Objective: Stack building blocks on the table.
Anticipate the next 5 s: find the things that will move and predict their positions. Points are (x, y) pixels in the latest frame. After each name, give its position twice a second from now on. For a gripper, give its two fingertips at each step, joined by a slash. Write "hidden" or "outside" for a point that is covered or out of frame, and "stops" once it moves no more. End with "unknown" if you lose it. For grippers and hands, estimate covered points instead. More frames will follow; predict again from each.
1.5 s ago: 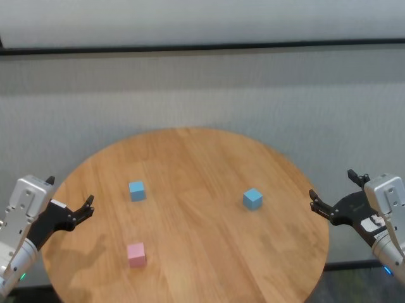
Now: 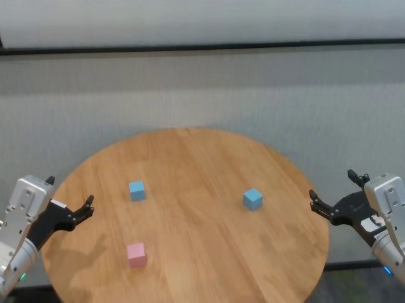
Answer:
robot's left gripper: (51, 174)/(88, 192) (51, 174)/(88, 192) (55, 177)/(90, 196) (64, 185)/(96, 207) (89, 195)/(118, 221) (109, 209)/(136, 236) (119, 221)/(144, 248) (124, 226)/(149, 252) (123, 226)/(148, 251) (126, 229)/(151, 254) (129, 234)/(154, 259)

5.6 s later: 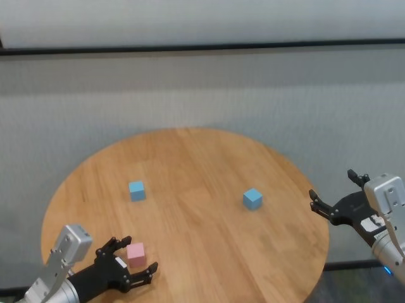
pink cube: (137, 255) (138, 256) (140, 257) (142, 249) (150, 217) (165, 215) (181, 213) (190, 215) (198, 219) (201, 221) (200, 222)
robot's left gripper: (130, 235)/(155, 260) (132, 236)/(155, 259) (137, 240)/(153, 256) (138, 229)/(152, 242) (149, 202)/(163, 216) (168, 193)/(181, 207) (180, 195)/(193, 209) (191, 200)/(204, 213) (198, 203)/(211, 216) (198, 205)/(210, 218) (196, 207)/(209, 220)

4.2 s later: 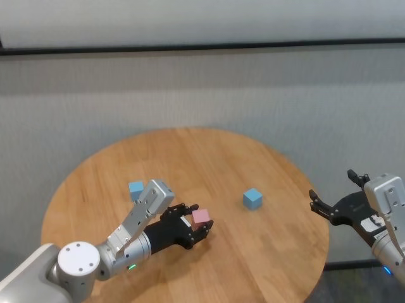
robot's left gripper: (198, 204)/(211, 217) (197, 206)/(210, 219) (196, 207)/(209, 221) (187, 197)/(207, 217) (156, 180)/(181, 202) (130, 181)/(157, 203) stops
robot's right gripper: (311, 192)/(347, 174) (311, 192)/(347, 174) (311, 192)/(347, 174) (311, 192)/(347, 174) (311, 192)/(347, 174) (311, 192)/(347, 174) (314, 187)/(349, 170) (310, 174)/(343, 161) (291, 170)/(321, 160) (269, 182)/(297, 167) (254, 188)/(280, 170)

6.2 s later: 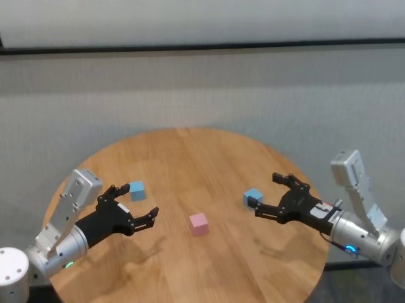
robot's right gripper: (247, 201)/(270, 180) (240, 203)/(264, 181) (245, 199)/(269, 178) (244, 198)/(268, 178) (242, 200)/(266, 180) (242, 202)/(266, 183) (242, 204)/(266, 184) (241, 205)/(265, 186) stops

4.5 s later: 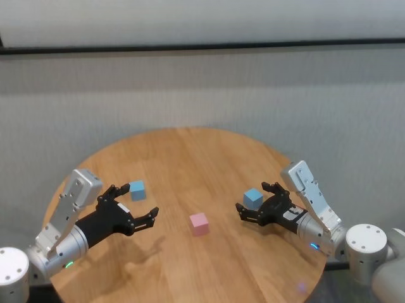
blue cube: (252, 199) (252, 199) (252, 199) (252, 199) (253, 199) (256, 196) (254, 186) (228, 185) (208, 199) (203, 203) (198, 206)
robot's right gripper: (237, 206)/(261, 187) (238, 206)/(262, 188) (239, 208)/(263, 189) (241, 208)/(264, 192) (246, 205)/(262, 193) (250, 201)/(260, 194) (245, 191)/(254, 185) (222, 193)/(231, 185) (204, 206)/(212, 197) (197, 211)/(205, 202) (193, 214)/(202, 205)

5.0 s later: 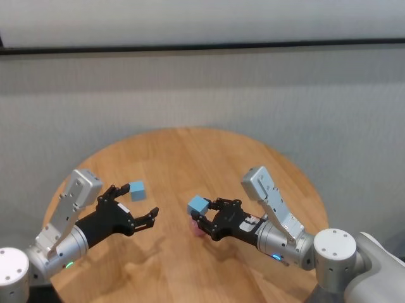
blue cube: (198, 206) (199, 208) (199, 210) (200, 213) (200, 215) (200, 215) (198, 214) (197, 213) (199, 212) stops
robot's right gripper: (193, 214)/(202, 205) (194, 216)/(203, 207) (194, 218)/(202, 209) (194, 221)/(202, 212) (195, 223)/(203, 214) (194, 222)/(202, 213) (192, 221)/(200, 212) (191, 221)/(199, 212) (192, 219)/(201, 210) (191, 216)/(205, 203) (197, 203)/(219, 184)

